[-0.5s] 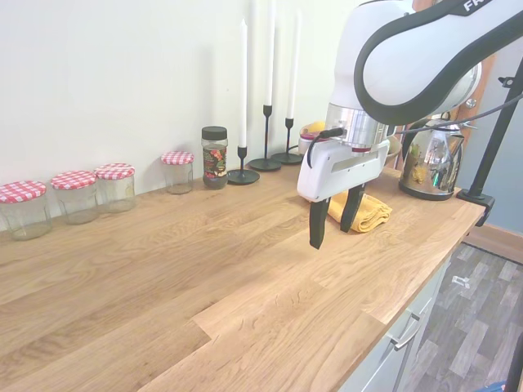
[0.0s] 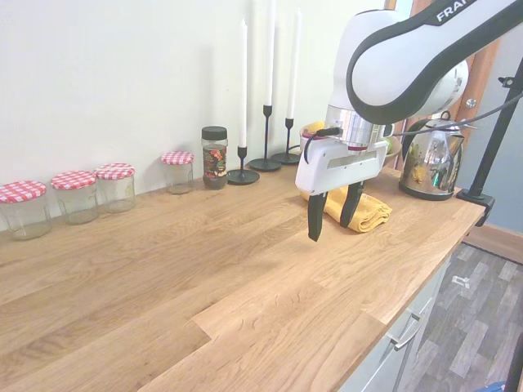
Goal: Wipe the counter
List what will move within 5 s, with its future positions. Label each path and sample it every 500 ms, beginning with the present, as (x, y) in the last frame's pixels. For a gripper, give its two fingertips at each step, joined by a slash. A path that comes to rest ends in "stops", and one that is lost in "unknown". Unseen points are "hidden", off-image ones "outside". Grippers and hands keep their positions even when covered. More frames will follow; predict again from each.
yellow folded towel: (347, 206) (348, 205) (348, 205) (348, 205) (348, 205) (346, 204) (344, 203) (343, 203) (329, 207) (298, 224) (271, 241)
robot gripper: (314, 239)/(344, 225) (321, 223)/(350, 213) (329, 206)/(356, 200) (333, 198)/(359, 194) (331, 202)/(357, 197) (333, 203)/(353, 197) (337, 203)/(349, 197) (338, 203)/(348, 197) (324, 208)/(334, 201) (292, 224)/(303, 215) (265, 241)/(275, 230)

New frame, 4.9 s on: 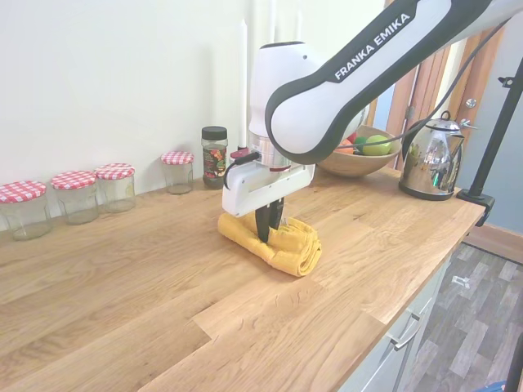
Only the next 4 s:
yellow folded towel: (270, 242) (274, 240) (278, 238) (282, 237) (320, 213) (337, 204) (340, 205) (342, 208) (342, 208)
robot gripper: (264, 241)/(275, 230) (268, 240)/(278, 229) (272, 238)/(282, 228) (275, 237)/(286, 226) (314, 213)/(325, 206) (333, 204)/(343, 197) (334, 205)/(345, 198) (336, 204)/(354, 199) (341, 201)/(365, 197)

